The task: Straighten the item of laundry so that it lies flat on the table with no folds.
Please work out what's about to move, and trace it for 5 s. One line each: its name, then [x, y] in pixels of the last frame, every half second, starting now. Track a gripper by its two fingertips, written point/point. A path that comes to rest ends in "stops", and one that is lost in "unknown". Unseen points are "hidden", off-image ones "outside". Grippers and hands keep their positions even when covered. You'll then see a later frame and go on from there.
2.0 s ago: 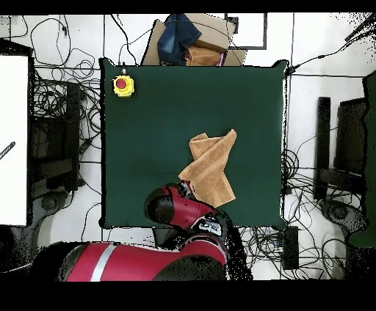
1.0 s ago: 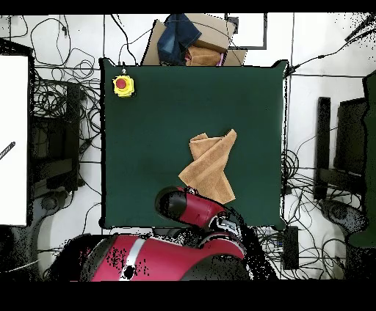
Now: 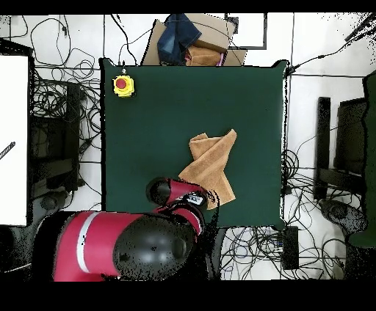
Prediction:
gripper: [180, 192]/[187, 187] [183, 193]/[190, 187] [181, 191]/[188, 185] [180, 188]/[187, 182] [180, 187]/[187, 182] [179, 187]/[187, 182] [167, 190]/[175, 184] [163, 178]/[171, 173] [178, 138]/[186, 133] [171, 141]/[179, 136] [155, 168]/[163, 162]

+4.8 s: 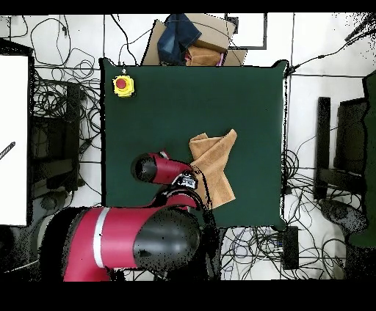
gripper: [159, 159]/[167, 153] [160, 168]/[168, 163] [168, 163]/[176, 158] [168, 161]/[176, 156] [174, 173]/[182, 168] [179, 187]/[188, 184] [195, 195]/[203, 190] [211, 202]/[218, 196] [219, 200]/[227, 194] [207, 190]/[214, 185] [195, 189]/[203, 184]

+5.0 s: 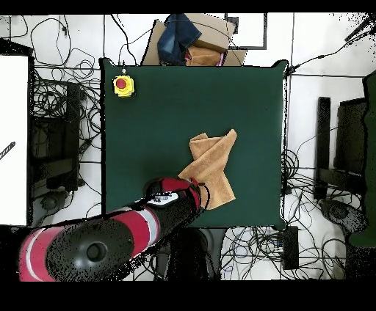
gripper: [195, 189]/[202, 184] [192, 189]/[199, 184] [193, 192]/[199, 187] [197, 189]/[201, 183] [203, 184]/[206, 178] [207, 181]/[211, 175] [204, 179]/[208, 174] [200, 178]/[205, 173] [190, 181]/[195, 176] stops

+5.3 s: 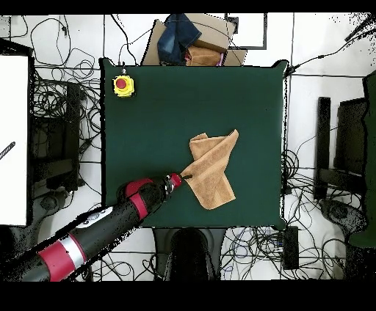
gripper: [188, 180]/[192, 176] [188, 179]/[193, 175] [189, 179]/[194, 175] [189, 179]/[194, 175] [189, 179]/[194, 175] [189, 179]/[194, 175] [190, 178]/[194, 174] [190, 178]/[194, 174] [190, 178]/[194, 174] [192, 177]/[194, 176] [195, 176]/[195, 176]

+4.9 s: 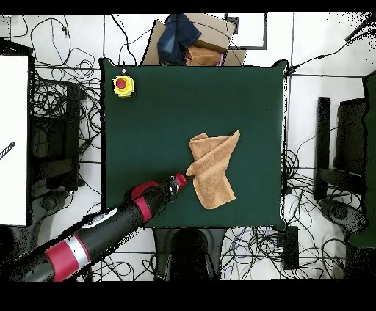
gripper: [195, 176]/[195, 176] [195, 176]/[195, 176] [185, 177]/[185, 177] [175, 173]/[175, 173] [178, 172]/[178, 172] [181, 172]/[181, 172] [183, 174]/[183, 174] [185, 173]/[185, 173] [186, 172]/[186, 172] [186, 171]/[187, 170] [183, 173]/[189, 169]

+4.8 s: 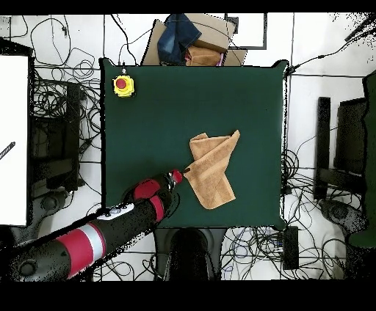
gripper: [183, 172]/[189, 169] [184, 173]/[189, 170] [184, 175]/[190, 172] [187, 176]/[192, 172] [190, 175]/[195, 172] [192, 175]/[197, 171] [195, 174]/[199, 170] [198, 173]/[199, 172] [199, 173]/[199, 173] [199, 173]/[199, 173] [195, 172]/[195, 172]

